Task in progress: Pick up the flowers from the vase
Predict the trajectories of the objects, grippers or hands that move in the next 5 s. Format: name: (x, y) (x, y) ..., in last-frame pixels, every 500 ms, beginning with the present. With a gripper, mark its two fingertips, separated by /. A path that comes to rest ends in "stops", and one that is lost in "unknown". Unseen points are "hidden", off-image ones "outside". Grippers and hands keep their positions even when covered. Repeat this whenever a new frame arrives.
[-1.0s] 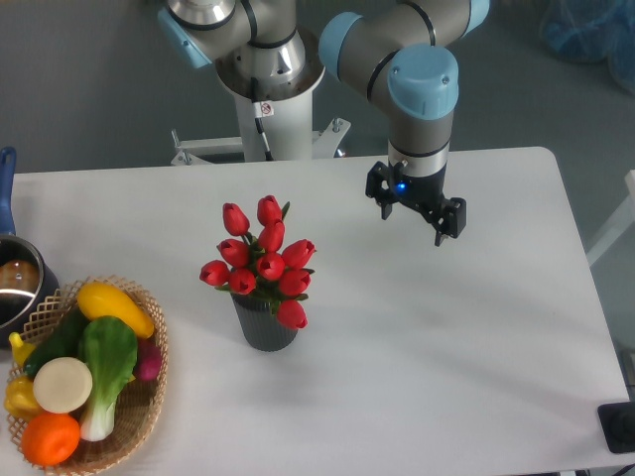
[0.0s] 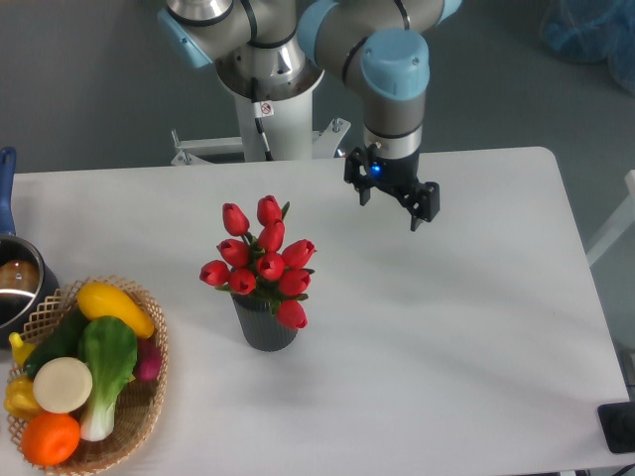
red tulip bouquet: (262, 268) (262, 268) (262, 268) (262, 268) (262, 269) (253, 277) (250, 282) (253, 269) (262, 243) (277, 216) (296, 191)
gripper: (412, 224)/(366, 201) (367, 223)/(321, 200) (327, 223)/(282, 197) (291, 236)/(248, 205) (300, 289)/(252, 251) (276, 306)/(234, 266) (259, 297)/(247, 285) (264, 288)/(251, 276) (272, 260)/(257, 248) (279, 244)/(263, 231) (293, 221)/(276, 207)

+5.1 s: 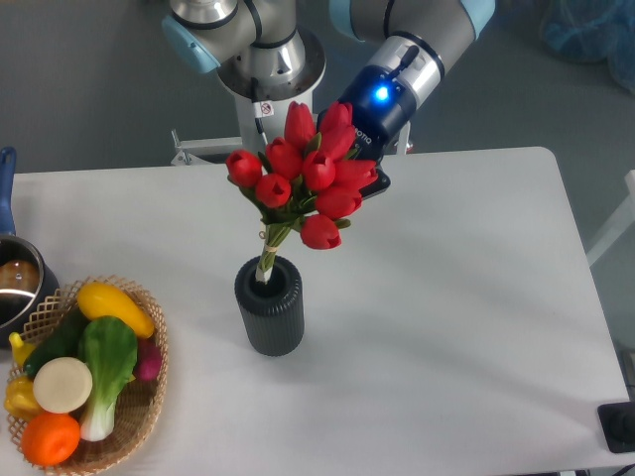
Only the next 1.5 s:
red tulip bouquet: (301, 185) (353, 170) (423, 165) (452, 203)
gripper: (298, 218)/(281, 204) (337, 193)/(319, 179) (418, 203)/(397, 192) (473, 231)/(453, 226)

